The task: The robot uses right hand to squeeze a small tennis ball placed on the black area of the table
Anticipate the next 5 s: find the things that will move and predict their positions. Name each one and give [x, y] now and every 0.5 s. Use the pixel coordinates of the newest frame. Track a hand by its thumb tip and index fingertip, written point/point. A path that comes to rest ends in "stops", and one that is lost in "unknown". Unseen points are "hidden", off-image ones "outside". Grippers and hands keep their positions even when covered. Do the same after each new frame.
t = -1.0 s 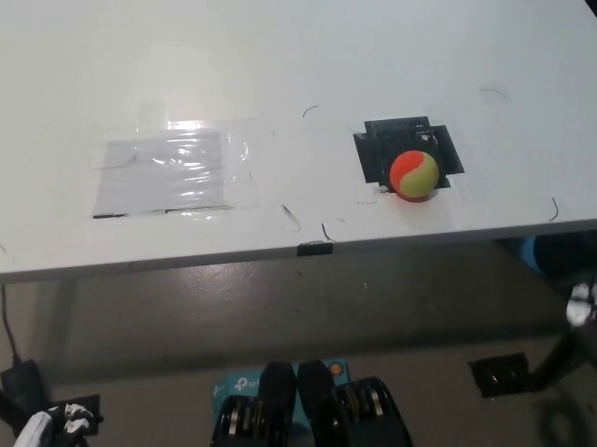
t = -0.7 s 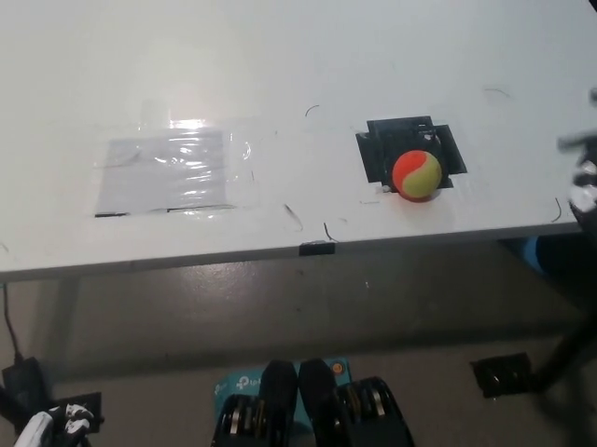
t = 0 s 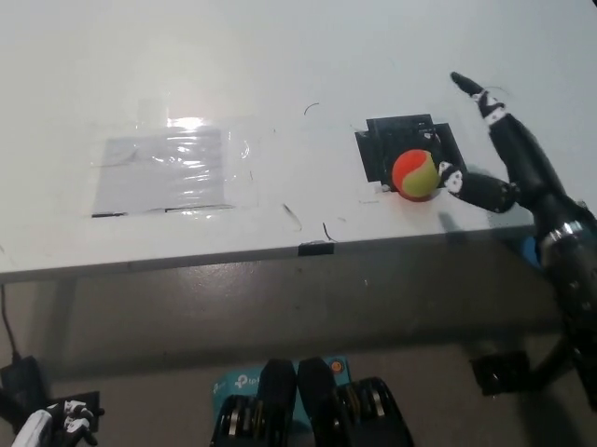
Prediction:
orange and yellow tennis ball: [416, 174] [416, 174] [416, 174] [408, 181] [398, 177] [386, 178] [385, 185] [384, 199] [400, 202] [427, 168] [450, 131]
right hand: [440, 167]/[451, 75] [403, 142]/[408, 68] [382, 165]/[387, 93] [386, 188]/[401, 140] [375, 184]/[389, 136] [359, 174]/[360, 131] [356, 179]/[348, 141] [355, 190]/[347, 169] [372, 188]/[374, 181] [397, 159]/[405, 150] [419, 122]/[416, 116]
left hand: [91, 413]/[104, 412] [92, 406]/[104, 409] [100, 380]/[110, 395] [104, 379]/[116, 397] [113, 376]/[125, 392] [117, 368]/[127, 388] [122, 352]/[129, 380] [127, 341]/[127, 378] [128, 355]/[124, 393] [125, 378]/[126, 408] [122, 386]/[125, 413]

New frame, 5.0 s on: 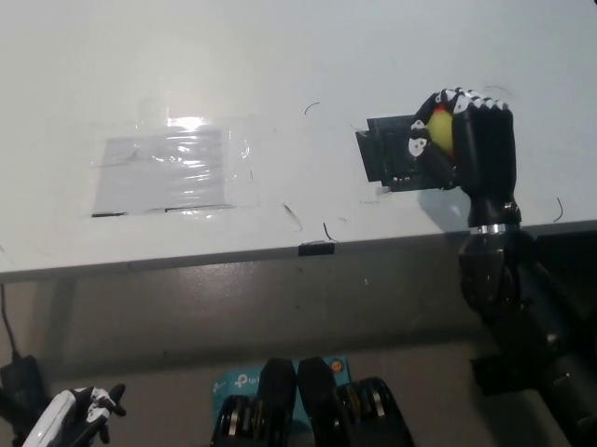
orange and yellow tennis ball: [450, 131] [465, 104] [484, 88] [462, 121] [436, 174] [437, 171] [439, 163] [433, 170] [429, 176] stops
right hand: [419, 122]/[416, 116] [435, 93]/[428, 89] [451, 75]/[443, 71] [431, 114]/[426, 108] [405, 180]/[412, 162] [407, 180]/[412, 159] [409, 171]/[414, 151] [400, 176]/[400, 133] [393, 180]/[392, 127] [386, 177]/[383, 119] [419, 173]/[414, 105]
left hand: [122, 386]/[125, 413] [118, 390]/[121, 416] [117, 390]/[123, 408] [116, 395]/[122, 412] [115, 396]/[121, 414] [115, 400]/[121, 419] [115, 400]/[120, 422] [116, 400]/[122, 420] [117, 400]/[123, 420] [114, 401]/[119, 424] [112, 405]/[118, 425]

